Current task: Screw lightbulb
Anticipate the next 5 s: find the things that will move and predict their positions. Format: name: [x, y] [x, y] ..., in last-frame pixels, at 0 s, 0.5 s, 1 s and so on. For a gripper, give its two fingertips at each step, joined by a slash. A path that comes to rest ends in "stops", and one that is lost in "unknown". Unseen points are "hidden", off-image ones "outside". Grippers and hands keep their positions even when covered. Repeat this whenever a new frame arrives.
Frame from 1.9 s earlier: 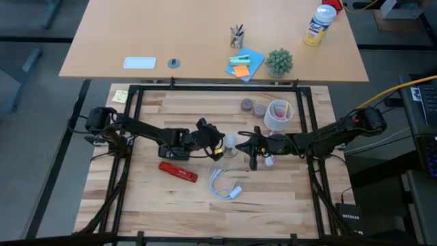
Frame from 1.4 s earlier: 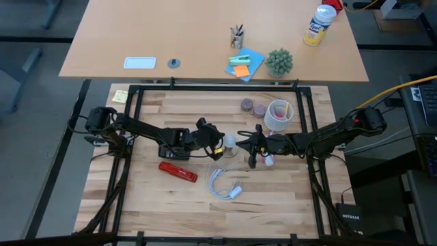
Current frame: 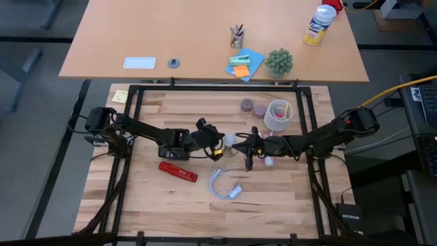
round lamp socket base: [229, 150] [229, 148] [230, 145] [230, 144] [230, 144] [230, 144] [230, 144] [231, 143] [232, 139] stops
robot's left gripper: [224, 134]/[224, 135] [224, 137]/[224, 137] [225, 138]/[225, 138] [225, 135]/[225, 136] [223, 126]/[223, 126] [225, 129]/[225, 129] stops
robot's right gripper: [232, 146]/[232, 146] [233, 144]/[233, 144] [234, 141]/[234, 141] [234, 140]/[234, 140] [234, 140]/[234, 139] [234, 139]/[234, 138] [235, 137]/[235, 137] [236, 136]/[236, 135] [236, 135]/[236, 135] [236, 135]/[236, 135] [239, 131]/[239, 131]

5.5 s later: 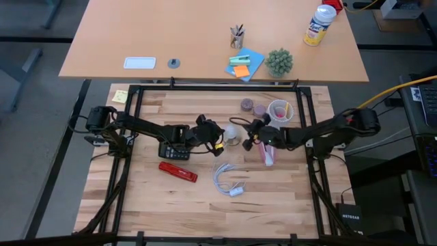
robot's left gripper: [224, 131]/[224, 131] [224, 135]/[224, 135] [225, 138]/[225, 138] [226, 136]/[226, 136] [226, 136]/[226, 136] [225, 139]/[225, 139] [232, 144]/[232, 145] [235, 143]/[235, 143] [233, 137]/[233, 137] [232, 133]/[232, 133] [230, 129]/[230, 129]
robot's right gripper: [242, 125]/[242, 125] [237, 128]/[237, 128] [236, 130]/[236, 129] stops

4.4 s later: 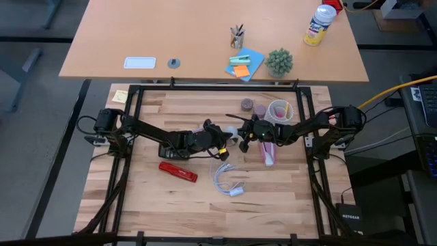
white light bulb: [231, 133] [229, 129] [229, 127] [228, 126] [228, 125] stops
round lamp socket base: [230, 139] [229, 137] [229, 135] [229, 134] [228, 133] stops
robot's left gripper: [232, 134]/[232, 134] [230, 130]/[230, 130] [230, 127]/[230, 127] [229, 125]/[229, 125] stops
robot's right gripper: [234, 131]/[234, 131] [234, 131]/[234, 131] [233, 131]/[233, 131] [233, 130]/[233, 130] [232, 129]/[232, 129] [233, 119]/[233, 119] [229, 111]/[229, 111] [229, 113]/[229, 113] [227, 116]/[227, 115] [228, 110]/[228, 110] [226, 115]/[226, 115]

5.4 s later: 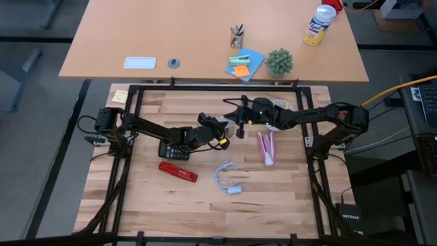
robot's left gripper: [228, 122]/[228, 122] [229, 123]/[229, 123] [223, 131]/[223, 131] [222, 125]/[222, 125] [221, 122]/[221, 122] [220, 120]/[220, 120] [221, 125]/[222, 125] [224, 127]/[225, 127] [223, 121]/[223, 121] [221, 116]/[221, 116] [222, 121]/[223, 121]

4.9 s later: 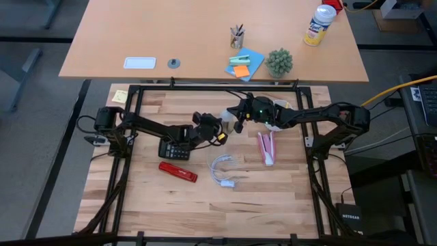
white light bulb: [227, 117] [226, 117] [226, 116] [226, 115] [227, 115] [227, 117] [227, 118] [227, 118] [225, 120] [225, 128] [224, 131]
robot's left gripper: [222, 119]/[222, 119] [223, 122]/[223, 123] [223, 121]/[223, 121] [223, 121]/[223, 121] [223, 121]/[223, 121] [223, 121]/[223, 121] [224, 125]/[224, 125] [223, 133]/[223, 133] [223, 136]/[223, 136] [224, 138]/[224, 138] [223, 142]/[223, 142]
robot's right gripper: [228, 113]/[228, 112] [227, 111]/[227, 110] [228, 108]/[228, 108] [228, 106]/[228, 106] [228, 105]/[228, 105] [229, 103]/[229, 103] [236, 103]/[236, 103] [229, 111]/[229, 110] [225, 117]/[225, 117] [225, 123]/[225, 123] [224, 127]/[224, 126]

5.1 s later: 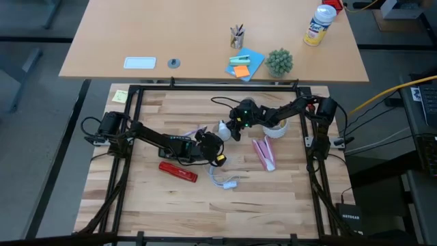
white light bulb: [224, 131] [230, 143] [235, 154] [237, 160] [237, 160] [237, 160] [237, 160] [238, 158] stops
robot's left gripper: [223, 142]/[223, 142] [223, 142]/[223, 142] [222, 144]/[222, 144] [229, 155]/[229, 155] [229, 149]/[228, 157] [233, 145]/[232, 153] [237, 154]/[235, 162] stops
robot's right gripper: [224, 126]/[224, 126] [224, 126]/[224, 126] [224, 126]/[224, 126] [226, 118]/[226, 118] [233, 115]/[233, 115] [234, 119]/[234, 119] [234, 133]/[234, 132] [234, 143]/[234, 143] stops

